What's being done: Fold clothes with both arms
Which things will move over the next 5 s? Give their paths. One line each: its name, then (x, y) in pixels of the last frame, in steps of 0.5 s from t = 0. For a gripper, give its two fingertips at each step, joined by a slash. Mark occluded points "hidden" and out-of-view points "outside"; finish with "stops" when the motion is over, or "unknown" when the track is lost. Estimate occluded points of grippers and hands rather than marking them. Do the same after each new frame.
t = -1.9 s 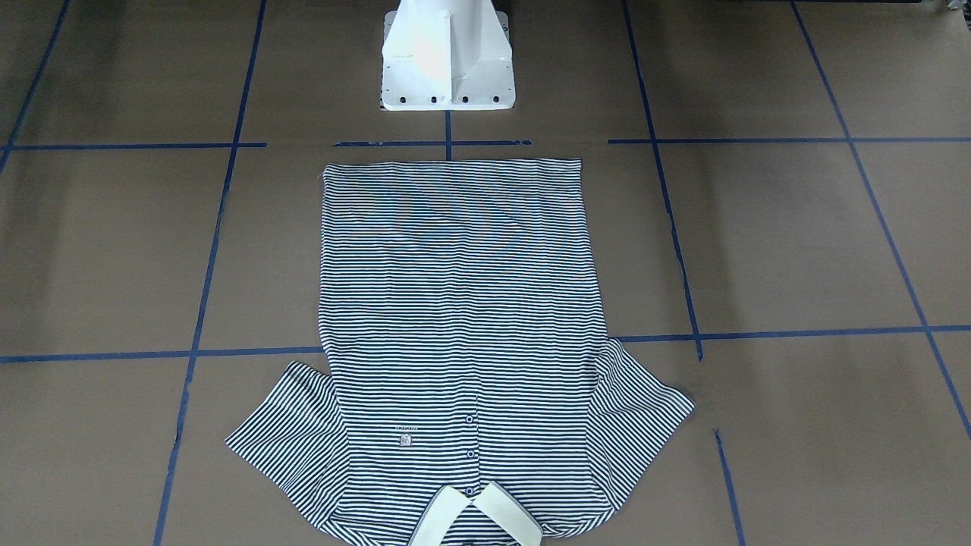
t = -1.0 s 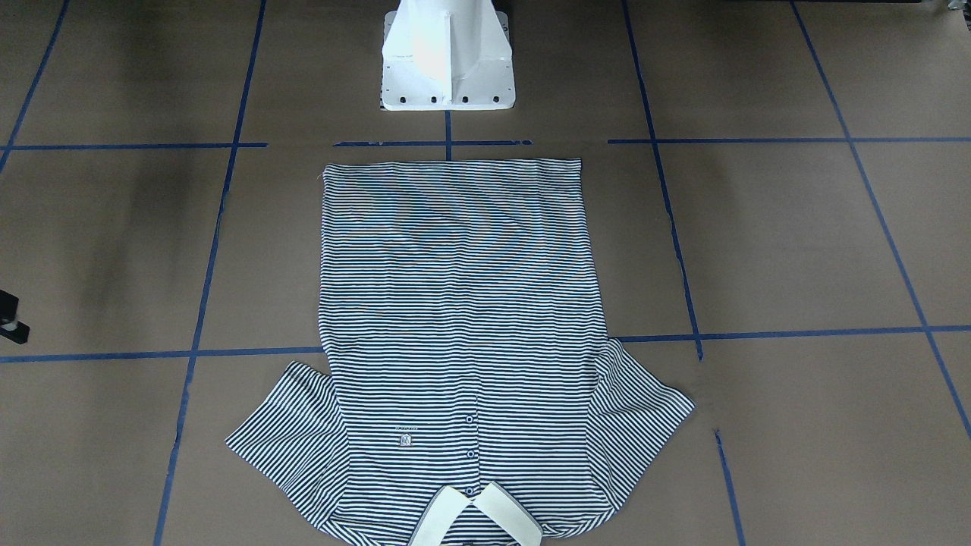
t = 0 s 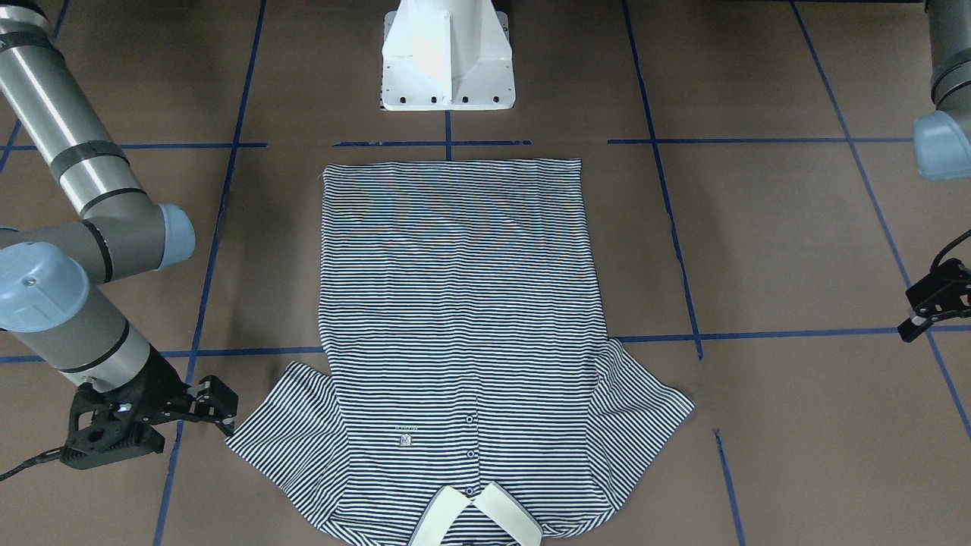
robot's left gripper: outside/(907, 337) outside/(902, 339) outside/(902, 338) outside/(902, 337) outside/(902, 337) outside/(902, 336) outside/(901, 334) outside/(900, 335) (939, 375)/(863, 359) (788, 384)/(729, 391) (736, 412)/(683, 427)
robot's right gripper: (225, 437)/(158, 454) (256, 437)/(196, 452) (260, 435)/(204, 448) (262, 434)/(211, 446) (247, 442)/(245, 443) (288, 420)/(287, 420) (373, 437)/(372, 437) (403, 447)/(393, 450) (455, 412)/(399, 429) (425, 364)/(359, 373) (347, 367)/(280, 369)

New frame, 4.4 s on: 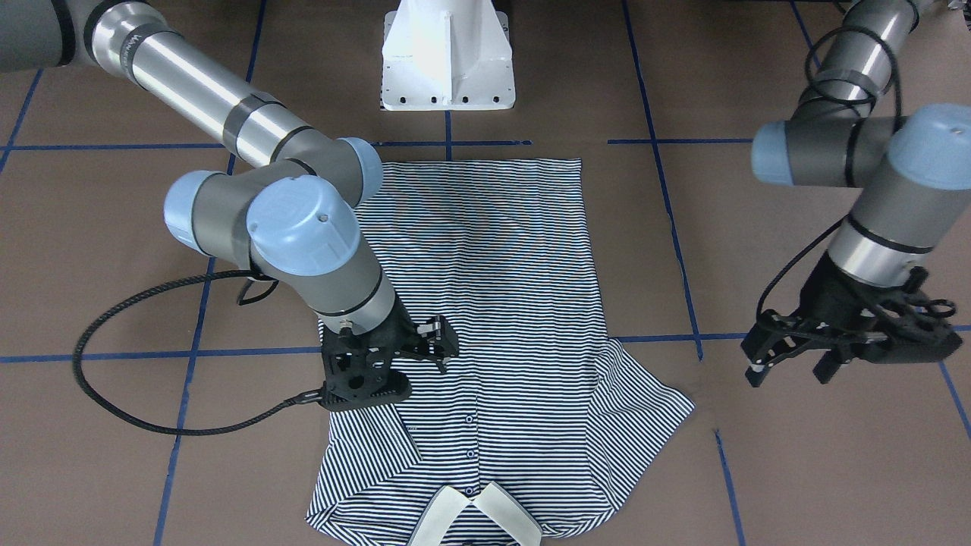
robot's left gripper: (823, 380)/(759, 381) (744, 406)/(690, 421) (720, 412)/(668, 425) (707, 408)/(658, 420) (697, 413)/(666, 420) (671, 413)/(670, 414) (620, 407)/(619, 407) (556, 436)/(555, 437) (541, 437)/(520, 443) (581, 409)/(525, 422) (649, 324)/(594, 326)
robot's right gripper: (448, 372)/(383, 385) (364, 367)/(297, 370) (337, 366)/(270, 368) (335, 368)/(267, 369) (334, 369)/(267, 370) (332, 369)/(265, 372) (336, 366)/(269, 370) (333, 355)/(266, 360) (321, 351)/(254, 356) (320, 333)/(255, 338) (333, 262)/(277, 263)

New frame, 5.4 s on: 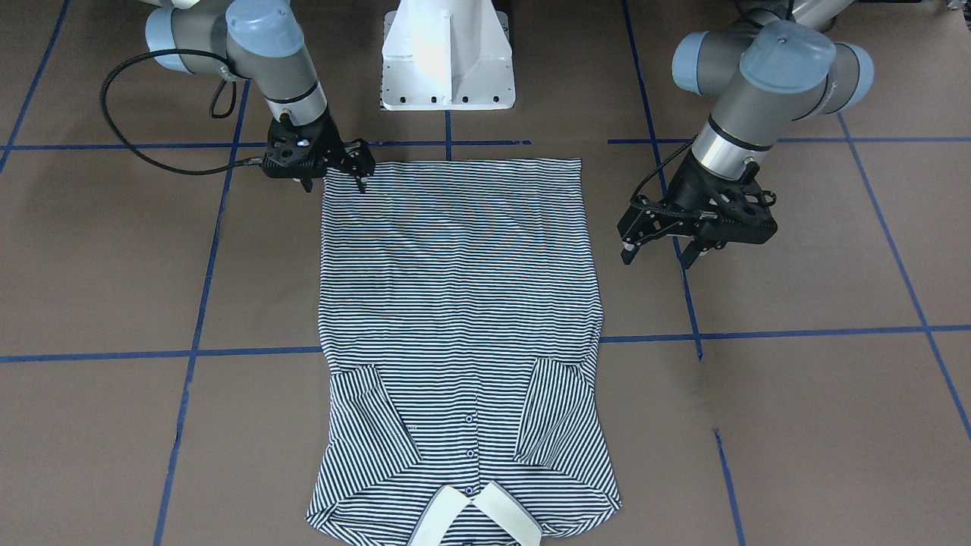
robot's left gripper: (680, 269)/(626, 264) (678, 261)/(625, 257) (675, 260)/(621, 256) (674, 260)/(621, 257) (673, 260)/(619, 257) (640, 204)/(595, 207) (602, 156)/(564, 170) (586, 163)/(548, 179) (590, 166)/(554, 183) (587, 168)/(556, 182) (573, 175)/(565, 178)
robot's right gripper: (361, 196)/(311, 196) (364, 178)/(316, 177) (355, 181)/(310, 178) (340, 182)/(323, 182) (335, 180)/(334, 180) (342, 168)/(341, 168) (349, 159)/(348, 159) stops

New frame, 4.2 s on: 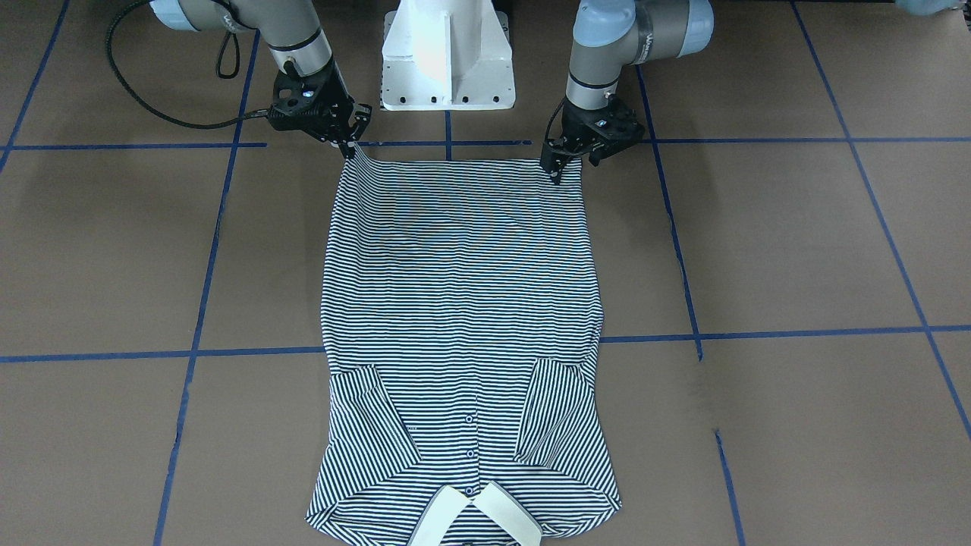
striped polo shirt: (461, 355) (461, 355) (461, 355) (461, 355) (461, 355) (461, 355) (461, 355) (461, 355) (461, 354) (460, 334) (458, 299)
robot's left gripper: (590, 167)/(555, 183) (578, 173)/(562, 180) (574, 174)/(564, 179) (585, 166)/(565, 176) (586, 166)/(567, 176) (584, 164)/(565, 173) (579, 167)/(570, 171) (576, 166)/(576, 166) (580, 155)/(579, 155) (578, 145)/(578, 146) (572, 75)/(572, 75)
robot's right gripper: (352, 158)/(351, 158) (350, 160)/(349, 160) (349, 161)/(348, 161) (350, 161)/(349, 161) (350, 161)/(349, 161) (349, 161)/(349, 161) (349, 162)/(348, 162) (348, 162)/(348, 162) (348, 161)/(348, 161) (345, 148)/(345, 148) (316, 94)/(315, 94)

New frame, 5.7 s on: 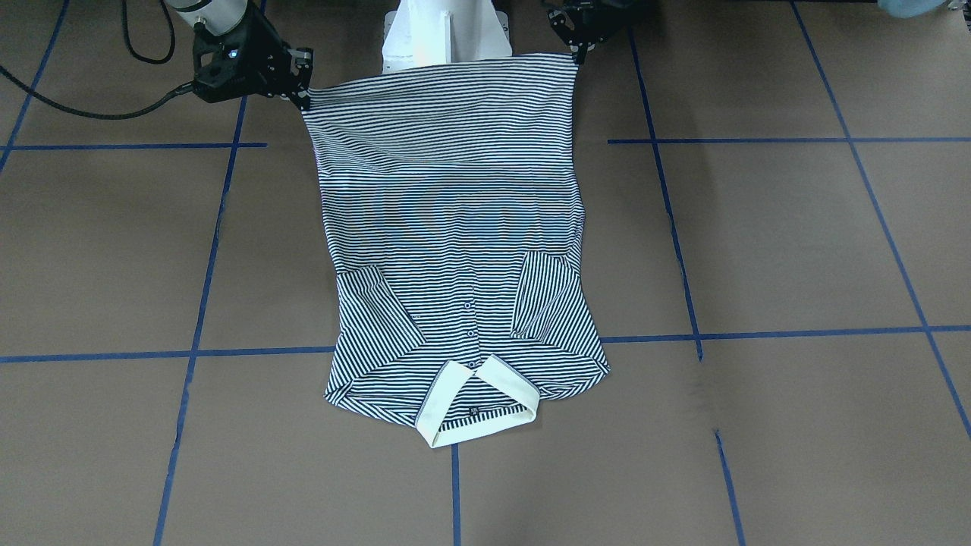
striped polo shirt: (455, 249) (461, 284) (466, 316) stops
robot's left gripper: (577, 64)/(576, 64) (617, 150)/(617, 150) (626, 225)/(626, 225) (636, 297)/(636, 297) (640, 329)/(640, 329) (636, 333)/(635, 333) (650, 345)/(649, 345) (647, 348)/(647, 348) (642, 347)/(632, 349) (657, 340)/(614, 350) (656, 331)/(601, 342)
robot's right gripper: (308, 107)/(307, 107) (322, 202)/(321, 202) (310, 295)/(309, 295) (324, 356)/(323, 356) (327, 384)/(327, 384) (320, 410)/(319, 410) (330, 408)/(329, 408) (335, 406)/(335, 406) (344, 404)/(337, 405) (356, 380)/(312, 386) (358, 298)/(303, 295)

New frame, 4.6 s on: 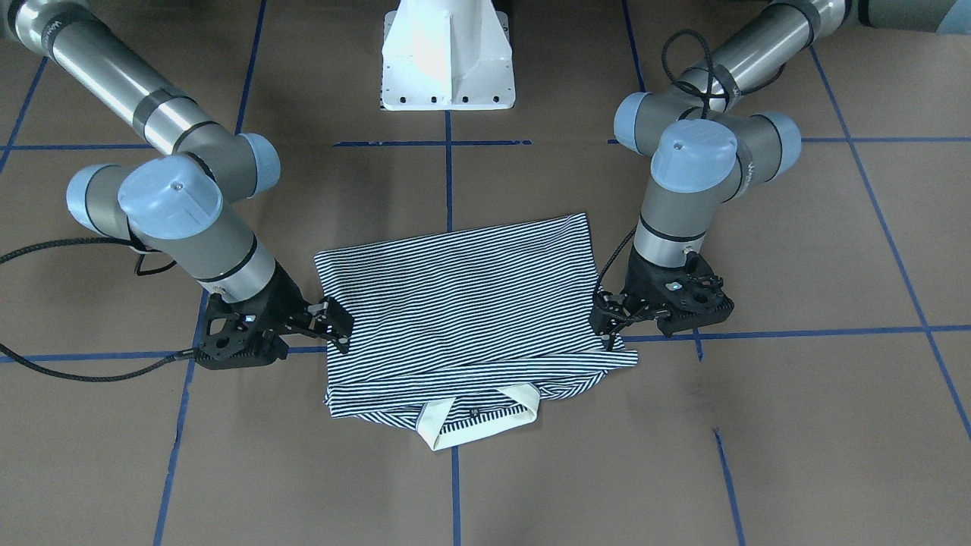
striped polo shirt: (466, 322) (466, 322) (466, 322) (466, 322) (466, 322) (462, 320) (435, 296) (386, 235) (377, 223) (372, 215) (372, 215)
robot's left gripper: (663, 336)/(608, 348) (651, 329)/(597, 340) (641, 322)/(586, 331) (637, 317)/(582, 327) (636, 313)/(580, 322) (634, 312)/(579, 320) (631, 310)/(575, 317) (623, 304)/(568, 311) (611, 289)/(556, 296) (567, 205)/(519, 217) (526, 157)/(487, 174)
robot's right gripper: (348, 360)/(297, 365) (367, 284)/(314, 280) (370, 270)/(319, 266) (357, 270)/(307, 265) (347, 270)/(319, 267) (335, 265)/(334, 265) (315, 222)/(314, 222) (296, 141)/(294, 141) (293, 111)/(269, 109) (317, 123)/(265, 120) (329, 138)/(275, 137)

